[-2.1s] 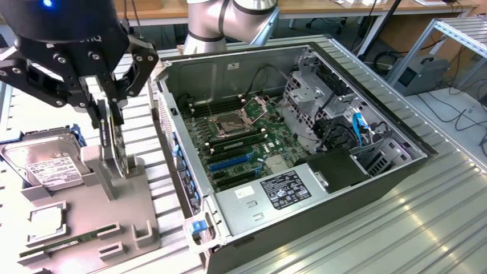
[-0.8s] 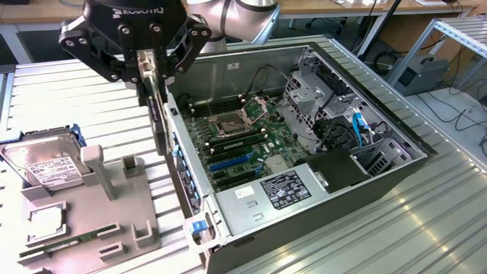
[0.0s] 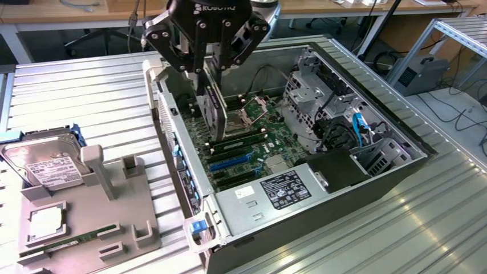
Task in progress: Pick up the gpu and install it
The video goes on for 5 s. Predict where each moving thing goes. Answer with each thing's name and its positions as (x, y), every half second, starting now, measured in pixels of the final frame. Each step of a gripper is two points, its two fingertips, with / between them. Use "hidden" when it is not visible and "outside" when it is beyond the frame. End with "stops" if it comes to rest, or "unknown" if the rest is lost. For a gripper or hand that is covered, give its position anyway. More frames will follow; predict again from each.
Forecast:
graphics card: (211, 101) (228, 97) (244, 94) (259, 89) (275, 84) (292, 79) (307, 74) (315, 72) (322, 70) (330, 68) (333, 67)
gripper: (213, 87)/(200, 89) (230, 84)/(217, 86) (246, 81)/(234, 83) (267, 77)/(256, 79) (288, 73)/(278, 75) (305, 70)/(295, 72) (315, 69)/(306, 70) (328, 66)/(319, 68) (340, 65)/(331, 66) (345, 64)/(336, 65) (345, 64)/(336, 65)

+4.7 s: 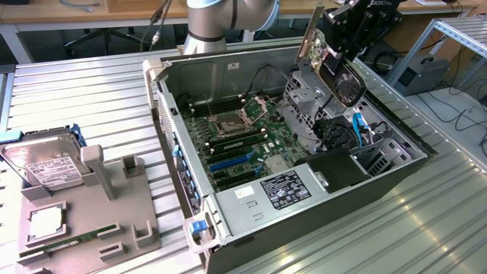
graphics card: (333, 67) (333, 67) (333, 67) (333, 67) (331, 67) (329, 67) (327, 68) (325, 68) (323, 68) stops
gripper: (345, 64)/(336, 65) (345, 64)/(336, 65) (345, 64)/(336, 65) (344, 64)/(336, 65) (343, 63)/(336, 66) (341, 63)/(335, 66) (339, 62)/(335, 67) (338, 62)/(335, 68) (336, 62)/(336, 68) stops

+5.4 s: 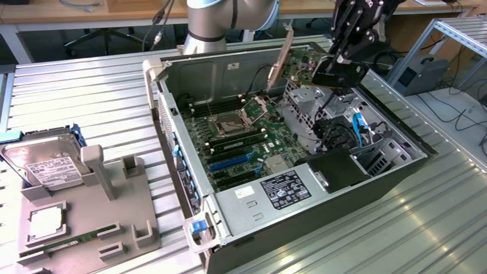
graphics card: (320, 68) (319, 69) (319, 70) (319, 71) (319, 72) (319, 73) (319, 75) (320, 75) (314, 76) (306, 79) (295, 82)
gripper: (332, 61)/(335, 68) (331, 62)/(335, 69) (330, 62)/(335, 70) (330, 63)/(335, 70) (331, 64)/(337, 71) (331, 65)/(337, 72) (332, 66)/(337, 74) (332, 67)/(337, 74) (325, 68)/(330, 75) (314, 70)/(319, 77) (306, 72)/(311, 79)

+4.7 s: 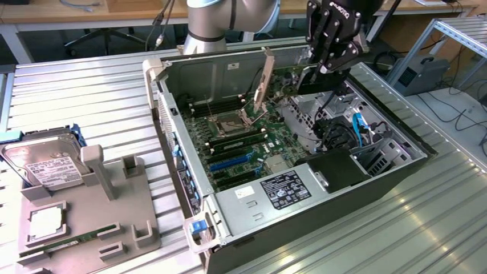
graphics card: (302, 80) (292, 83) (287, 86) (284, 89) (280, 92) (277, 95) (277, 96) (274, 103) (272, 110) (267, 117) (262, 124)
gripper: (312, 70)/(317, 78) (304, 73)/(308, 80) (298, 77)/(303, 84) (295, 79)/(299, 86) (290, 82)/(294, 90) (289, 85)/(293, 92) (288, 85)/(293, 93) (286, 92)/(290, 100) (282, 102)/(286, 109) (278, 110)/(282, 117) (275, 116)/(279, 123)

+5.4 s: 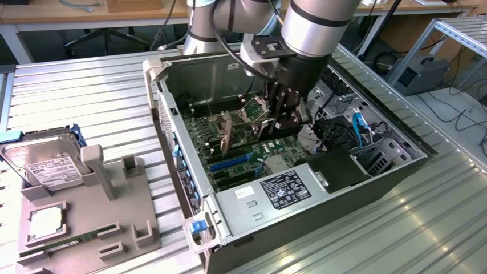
graphics card: (259, 129) (250, 136) (240, 143) (240, 143) (240, 143) (240, 144) (239, 146) (237, 148) (235, 150) stops
gripper: (271, 122)/(275, 129) (256, 128)/(259, 136) (248, 135)/(251, 142) (248, 135)/(251, 142) (248, 135)/(251, 142) (248, 136)/(251, 143) (246, 137)/(249, 144) (245, 139)/(248, 147) (244, 140)/(247, 147) (241, 141)/(244, 148) (240, 142)/(243, 150)

